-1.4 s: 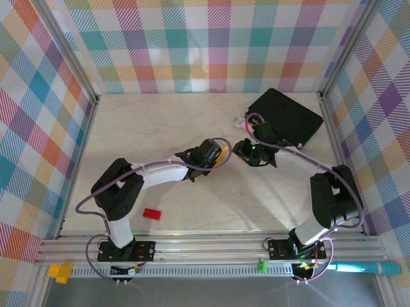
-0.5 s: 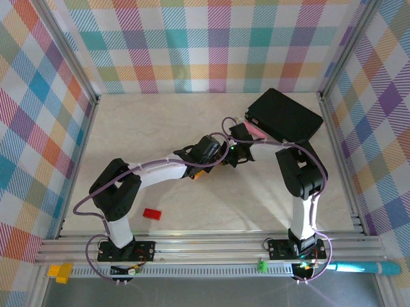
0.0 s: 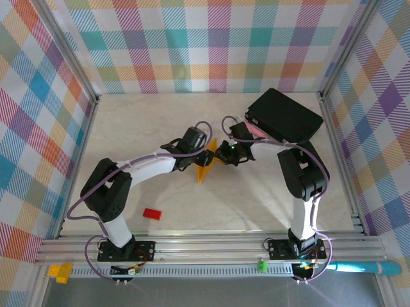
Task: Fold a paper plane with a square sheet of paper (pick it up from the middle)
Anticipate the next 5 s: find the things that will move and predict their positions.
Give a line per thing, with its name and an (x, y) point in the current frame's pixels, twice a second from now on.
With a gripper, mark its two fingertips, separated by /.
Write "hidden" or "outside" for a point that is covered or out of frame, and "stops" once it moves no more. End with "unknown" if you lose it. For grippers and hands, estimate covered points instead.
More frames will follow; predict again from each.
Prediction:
orange folded paper: (206, 161) (205, 160) (204, 159) (206, 159) (205, 160) (206, 160) (209, 159) (209, 157) (211, 156) stops
robot's left gripper: (197, 149)/(208, 155) (175, 148)/(189, 146) (168, 154)/(184, 148) (166, 157)/(181, 149) (170, 156)/(184, 147) (175, 159)/(184, 153) (201, 164)/(203, 163) (207, 167)/(207, 167) (209, 168)/(209, 167) stops
robot's right gripper: (215, 157)/(216, 158) (210, 152)/(219, 156) (204, 157)/(214, 160) (208, 158)/(212, 159) (207, 153)/(208, 153) (208, 159)/(210, 160) (210, 159)/(212, 160) (211, 158)/(214, 161) (219, 158)/(224, 162) (230, 156)/(237, 160) (221, 152)/(227, 156)

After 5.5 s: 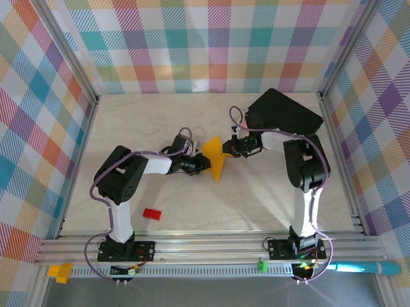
robot's left gripper: (210, 168)/(212, 167) (207, 159)/(214, 158) (213, 160)/(223, 167) (214, 165)/(221, 172) (214, 166)/(220, 172) (213, 165)/(220, 173) (213, 165)/(218, 171) (212, 166)/(215, 170) stops
robot's right gripper: (220, 153)/(221, 154) (228, 156)/(228, 156) (227, 158)/(227, 158) (228, 158)/(228, 158) (227, 157)/(227, 158) (226, 157)/(227, 158) (225, 157)/(226, 159) (225, 153)/(230, 160) (235, 147)/(243, 158) (233, 152)/(243, 161) (225, 156)/(235, 162)

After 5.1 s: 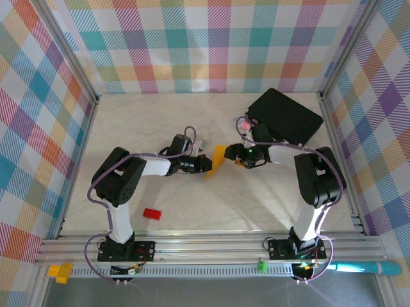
robot's left gripper: (213, 167)/(213, 167) (214, 166)/(214, 166) (213, 166)/(214, 166) (210, 169)/(213, 167) (207, 174)/(211, 172) (208, 174)/(213, 172) (208, 174)/(212, 173) stops
robot's right gripper: (224, 157)/(234, 162) (219, 155)/(230, 159) (218, 157)/(231, 160) (219, 158)/(231, 160) (219, 157)/(231, 160) (219, 157)/(231, 160) (219, 158)/(231, 160) (220, 158)/(231, 160) (221, 152)/(233, 155) (210, 157)/(215, 159) (215, 156)/(219, 157)

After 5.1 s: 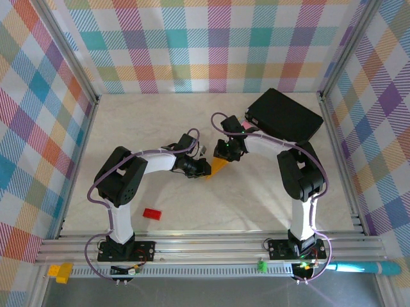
robot's left gripper: (208, 175)/(210, 175) (208, 175)/(210, 175) (208, 175)/(211, 175) (208, 174)/(212, 174) (210, 168)/(216, 167) (210, 168)/(215, 167) (210, 168)/(215, 168) stops
robot's right gripper: (217, 156)/(221, 157) (221, 157)/(225, 159) (223, 157)/(227, 158) (224, 159)/(229, 161) (224, 159)/(229, 160) (224, 158)/(228, 160) (221, 153)/(225, 155) (230, 152)/(234, 154) (231, 153)/(236, 155) (232, 153)/(236, 155) (225, 156)/(227, 157)

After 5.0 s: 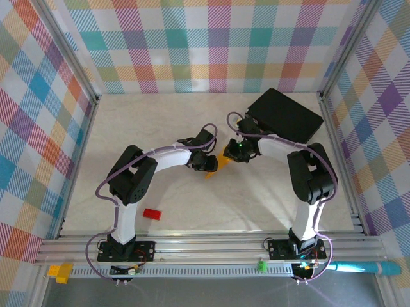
orange folded paper: (220, 161) (220, 162) (220, 162) (221, 161) (221, 161) (221, 161) (221, 161) (221, 161) (221, 162) (216, 169) (217, 167)
robot's left gripper: (209, 170)/(214, 171) (209, 169)/(214, 170) (206, 170)/(212, 171) (216, 163)/(219, 163) (223, 168)/(223, 168) (223, 169)/(223, 169) (220, 173)/(220, 173) (216, 178)/(216, 178) (208, 180)/(209, 180) (213, 178)/(214, 178) (214, 179)/(214, 179)
robot's right gripper: (225, 156)/(227, 157) (222, 159)/(223, 160) (224, 160)/(226, 161) (224, 160)/(225, 161) (224, 160)/(225, 161) (225, 161)/(225, 161) (225, 161)/(225, 161) (225, 161)/(226, 161) (224, 161)/(225, 162) (219, 168)/(219, 168) (220, 166)/(221, 166)

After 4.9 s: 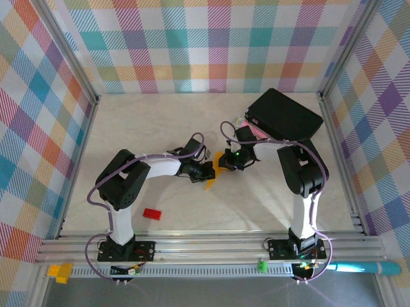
orange folded paper: (217, 168) (218, 167) (216, 169) (215, 169) (215, 169) (215, 169) (215, 169) (215, 170) (211, 169) (202, 164) (192, 159)
robot's left gripper: (214, 178)/(214, 178) (214, 179)/(214, 179) (213, 179)/(213, 179) (196, 159)/(206, 156) (160, 156)/(179, 151) (155, 157)/(175, 152) (155, 157)/(175, 152) (156, 157)/(175, 152) (156, 157)/(175, 152) (155, 158)/(175, 152) (151, 156)/(169, 147)
robot's right gripper: (219, 166)/(220, 167) (229, 155)/(230, 156) (234, 150)/(235, 151) (235, 136)/(242, 140) (210, 159)/(223, 163) (206, 164)/(221, 168) (211, 166)/(223, 169) (215, 168)/(224, 170) (218, 169)/(222, 170) (219, 161)/(219, 161) (197, 148)/(197, 148)

